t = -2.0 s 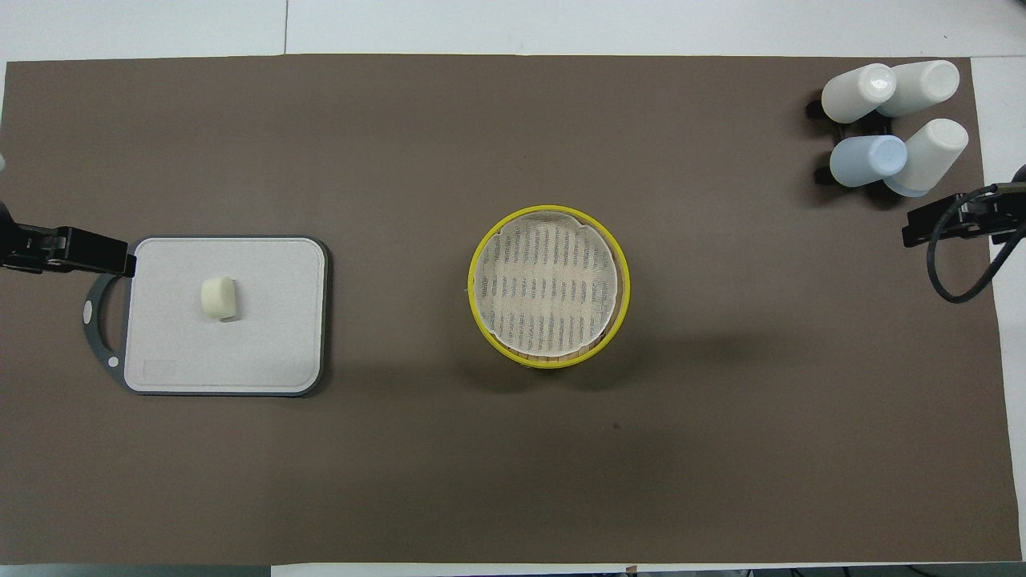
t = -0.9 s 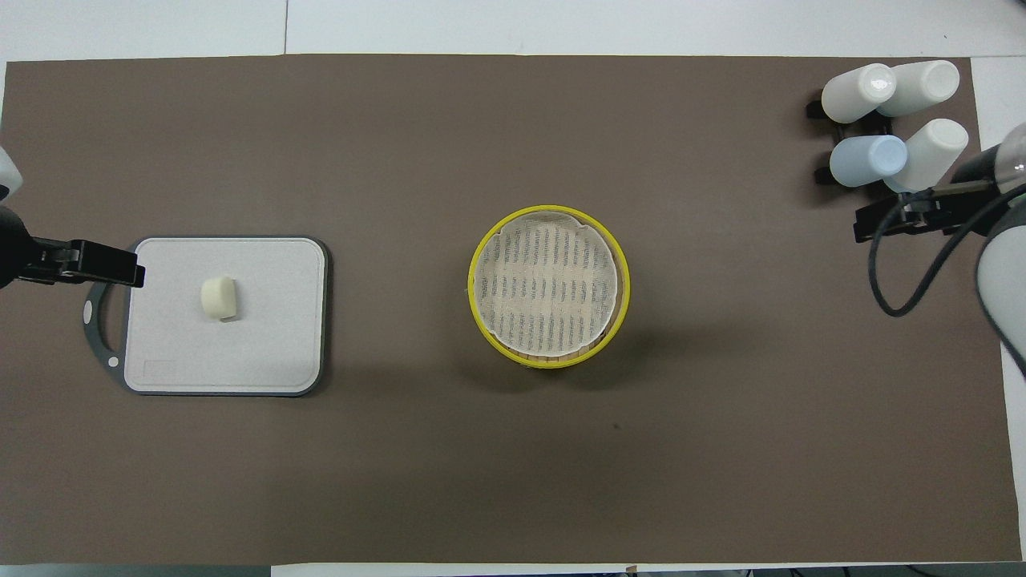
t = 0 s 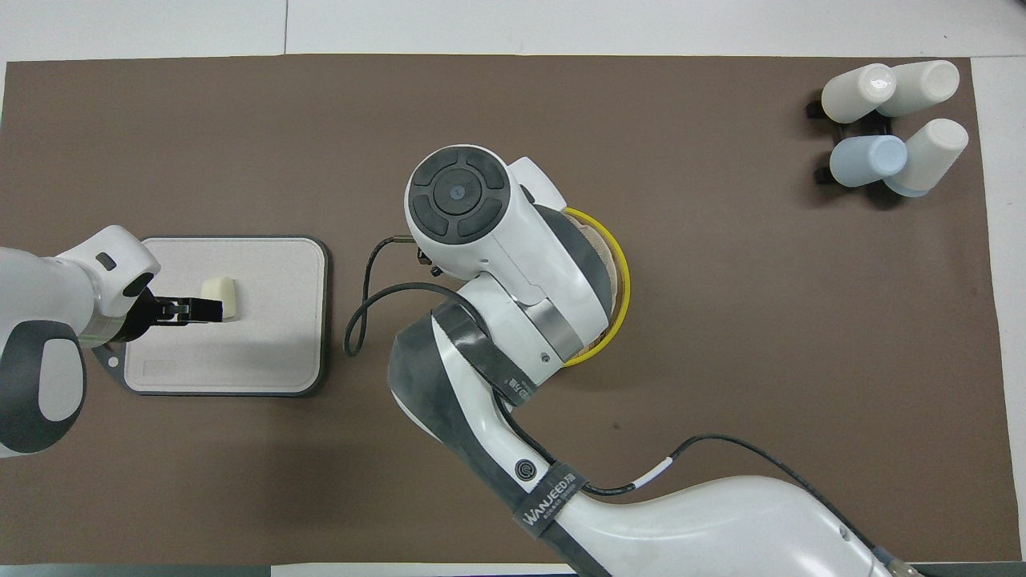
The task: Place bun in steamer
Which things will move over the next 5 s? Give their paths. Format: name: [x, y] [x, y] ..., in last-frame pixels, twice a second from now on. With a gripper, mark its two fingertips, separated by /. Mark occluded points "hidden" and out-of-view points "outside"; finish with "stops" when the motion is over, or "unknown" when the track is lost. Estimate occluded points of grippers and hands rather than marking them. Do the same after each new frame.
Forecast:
small white bun: [220, 298] [220, 298] [220, 298] [220, 298] [225, 295] [243, 285] [364, 246] hidden hidden hidden [532, 276]
yellow-rimmed steamer lid: [548, 285] [548, 285] [548, 285] [549, 283] [551, 279] hidden hidden hidden [800, 173] [788, 176] hidden
left gripper: [221, 305]/[221, 319] [239, 287]/[239, 303] [240, 285]/[240, 303] [233, 285]/[233, 311] [236, 281]/[236, 307] [254, 269]/[253, 293] [380, 228]/[375, 253] [510, 236]/[509, 260] [536, 257]/[543, 290] [537, 253]/[545, 289] [464, 236]/[460, 261]
right gripper: [462, 256]/[479, 269] [455, 277]/[483, 287] [459, 279]/[486, 288] [469, 280]/[480, 287] [517, 252]/[528, 259] [666, 175]/[676, 185] [714, 154]/[724, 163] [718, 154]/[728, 163] [720, 150]/[729, 159] [706, 157]/[715, 166] [659, 178]/[668, 188]

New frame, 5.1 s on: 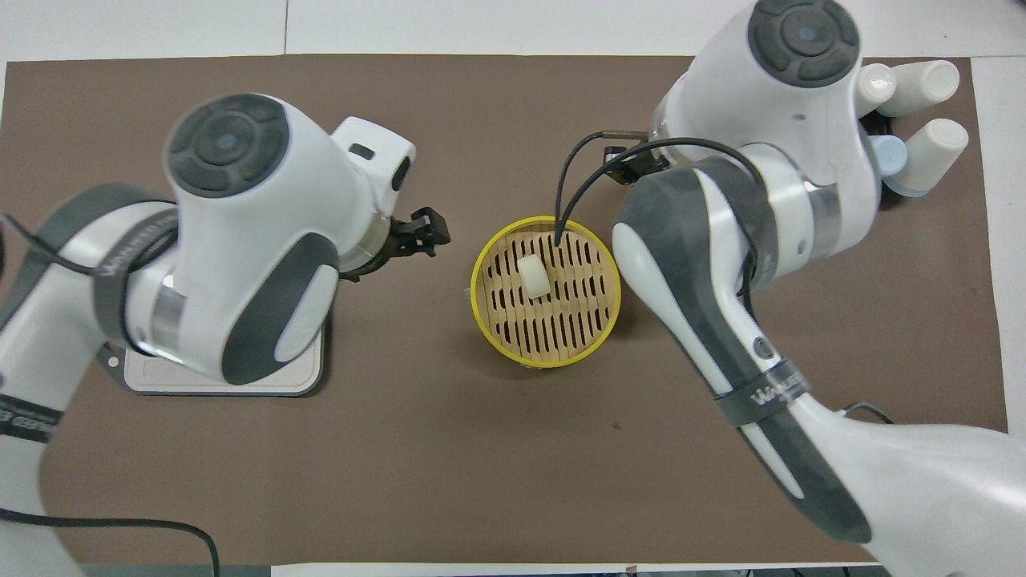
yellow-rimmed steamer lid: hidden [604, 252] [547, 274] [551, 278] [550, 283] stops
left gripper: [443, 231]/[434, 253] [283, 234]/[280, 253] [184, 239]/[182, 255] [157, 250]/[155, 265] [124, 274]/[123, 290] [139, 274]/[137, 290] stops
right gripper: [646, 184]/[656, 194] [519, 249]/[530, 255] [467, 271]/[478, 277] [471, 275]/[483, 281] [470, 279]/[481, 285] [461, 284]/[474, 291] [459, 280]/[483, 289] [468, 255]/[491, 267] [567, 194]/[579, 212] [777, 167]/[782, 185] [856, 202]/[858, 217]

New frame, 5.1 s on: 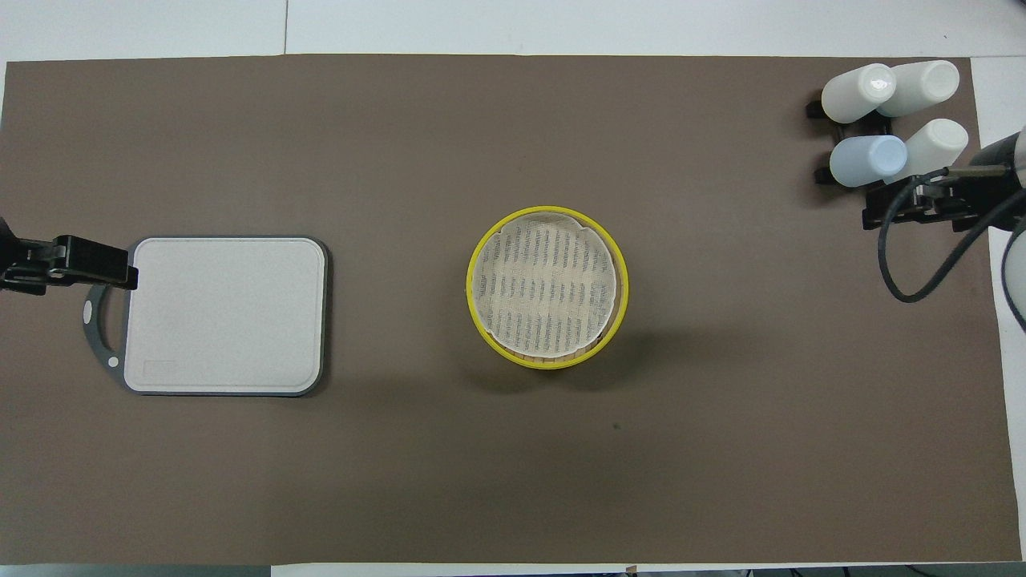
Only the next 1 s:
right gripper: [862, 213]/[864, 228] [895, 221]/[896, 236] [893, 223]/[895, 237]

